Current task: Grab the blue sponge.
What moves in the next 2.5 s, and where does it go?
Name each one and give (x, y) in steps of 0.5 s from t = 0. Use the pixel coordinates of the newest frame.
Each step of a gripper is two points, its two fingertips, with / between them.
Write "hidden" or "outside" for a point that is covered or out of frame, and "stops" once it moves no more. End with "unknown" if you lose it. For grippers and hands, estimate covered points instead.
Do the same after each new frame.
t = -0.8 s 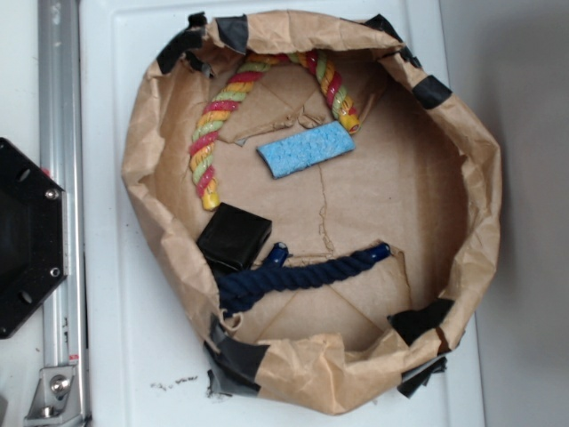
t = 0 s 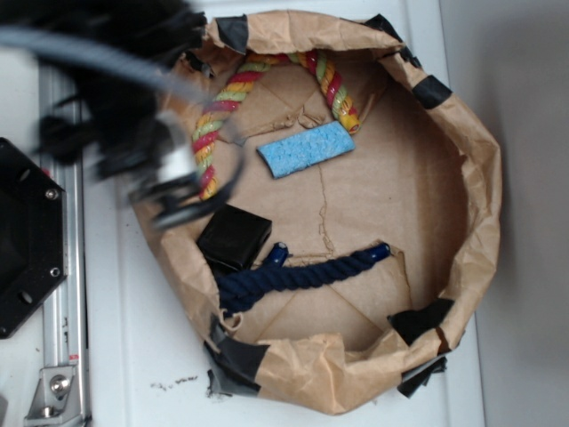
blue sponge: (306, 149) (306, 149) (306, 149) (306, 149) (313, 162) (314, 178)
black robot gripper: (182, 169)/(155, 111) (242, 139)/(219, 82) (308, 157)/(284, 102) (314, 177)/(293, 123) (319, 182)/(305, 146) (317, 192)/(310, 164)

